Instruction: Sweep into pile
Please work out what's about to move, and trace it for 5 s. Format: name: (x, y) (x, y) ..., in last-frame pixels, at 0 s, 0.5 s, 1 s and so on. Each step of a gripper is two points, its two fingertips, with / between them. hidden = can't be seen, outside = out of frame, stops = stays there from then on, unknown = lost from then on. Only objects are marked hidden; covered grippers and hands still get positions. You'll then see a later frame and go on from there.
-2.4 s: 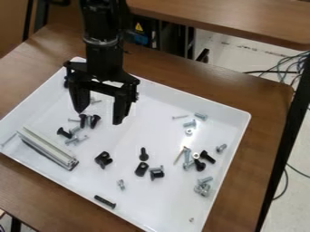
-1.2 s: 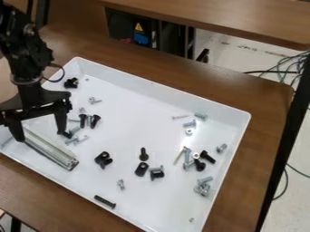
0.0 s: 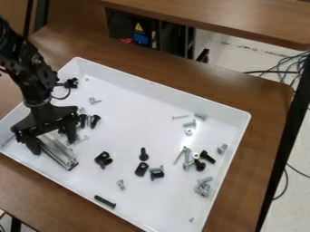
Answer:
aluminum extrusion bar: (47, 148) (52, 149) (75, 144) (133, 162) (191, 180) (199, 178) (195, 162) (135, 134) (74, 122) (61, 111) (112, 131)
black oblong nut: (141, 169) (141, 169) (141, 169) (141, 169) (141, 169) (141, 169) (141, 169) (128, 169) stops
black countersunk screw: (143, 155) (143, 155) (143, 155) (143, 155) (143, 155) (143, 155) (143, 155) (113, 143) (57, 116) (36, 115) (31, 115)
black countersunk screw: (157, 175) (157, 175) (157, 175) (157, 175) (157, 175) (157, 175) (157, 175) (138, 166) (136, 163) stops
black socket bolt: (207, 157) (207, 157) (207, 157) hidden hidden hidden hidden hidden (155, 102) (148, 105) (142, 111)
silver bolt: (222, 149) (222, 149) (222, 149) hidden hidden hidden (225, 130) (227, 126) stops
silver bolt: (190, 124) (190, 124) (190, 124) (190, 124) (190, 124) (190, 124) hidden hidden (172, 108) stops
silver bolt: (205, 181) (205, 181) (205, 181) hidden hidden hidden (212, 175) stops
black countersunk screw: (64, 133) (68, 133) hidden hidden (71, 133) (71, 133) (71, 133) (67, 133) (48, 132) (22, 138) (17, 140)
black countersunk screw: (83, 121) (83, 121) hidden hidden (83, 121) (83, 121) (83, 121) (83, 121) hidden (24, 130) (24, 130)
black countersunk screw: (95, 121) (95, 121) hidden hidden (95, 121) (95, 121) (95, 121) (95, 121) hidden hidden (41, 119)
black robot gripper: (37, 155)/(72, 143) (41, 155)/(64, 149) (64, 144)/(86, 146) (125, 159)/(144, 168) (185, 174)/(201, 190) (189, 173)/(208, 188) (186, 157)/(203, 167) (125, 132)/(143, 140) (60, 121)/(80, 126) (48, 106)/(67, 114) (102, 123)/(120, 133)

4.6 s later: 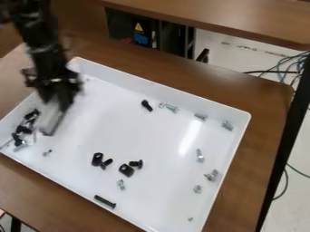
aluminum extrusion bar: (58, 109) (121, 136) (165, 162) (194, 178) (162, 156) (113, 137) (56, 124) (50, 120) (101, 140) (151, 175) (189, 182)
black oblong nut: (126, 170) (126, 170) (126, 170) (126, 170) (126, 170) (112, 170) (108, 170) (108, 170) (108, 170) hidden (108, 170)
black oblong nut: (97, 159) (97, 159) (97, 159) (97, 159) (97, 159) (88, 159) (60, 161) stops
black countersunk screw: (106, 163) (106, 163) (106, 163) (106, 163) (106, 163) (97, 165) (90, 158) (92, 146) (100, 142) (103, 142) (104, 142)
black countersunk screw: (136, 163) (136, 163) (136, 163) (136, 163) (135, 162) hidden hidden hidden (21, 141) stops
black socket bolt: (147, 105) (143, 113) (144, 122) (145, 129) hidden hidden hidden hidden (61, 99) (63, 99) (63, 99)
silver bolt: (212, 175) (211, 175) hidden hidden (216, 160) (213, 156) (211, 151) (210, 147) (210, 147) hidden hidden
black countersunk screw: (17, 140) (17, 140) (17, 140) (17, 140) (17, 140) (17, 140) (14, 141) (7, 145) stops
black countersunk screw: (24, 130) (24, 130) (24, 130) (24, 130) (24, 130) (24, 130) (20, 130) (14, 132) stops
black robot gripper: (46, 103)/(64, 111) (111, 129)/(128, 139) (155, 156)/(173, 167) (183, 174)/(202, 185) (151, 153)/(169, 161) (103, 134)/(120, 140) (44, 122)/(61, 129) (38, 118)/(54, 127) (88, 134)/(101, 148) (139, 167)/(152, 185) (177, 176)/(193, 192)

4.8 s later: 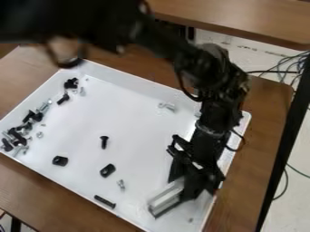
aluminum extrusion bar: (183, 190) (200, 170) (204, 154) (197, 143) (141, 122) (93, 114) (59, 115) (74, 124) (120, 138) (158, 149) (159, 148)
black countersunk screw: (104, 142) (105, 142) (103, 142) (103, 142) (100, 142) (98, 153) (97, 164) (96, 161) (94, 156) (92, 151) (94, 147)
black socket bolt: (63, 99) (63, 99) (63, 99) (62, 99) (61, 98) hidden (63, 93) (63, 92) (64, 89) stops
silver bolt: hidden hidden (230, 129) hidden hidden hidden (77, 91) stops
silver bolt: (201, 116) (201, 116) hidden hidden hidden hidden (118, 88) stops
silver bolt: (171, 107) (172, 108) (172, 108) (170, 107) hidden hidden (72, 91) stops
black robot gripper: (171, 183)/(186, 201) (188, 165)/(203, 178) (193, 150)/(209, 160) (186, 138)/(202, 147) (130, 119)/(145, 126) (81, 112)/(97, 116) (46, 112)/(62, 116) (62, 120)/(77, 126) (108, 134)/(123, 143) (146, 146)/(162, 157) (137, 135)/(161, 150)

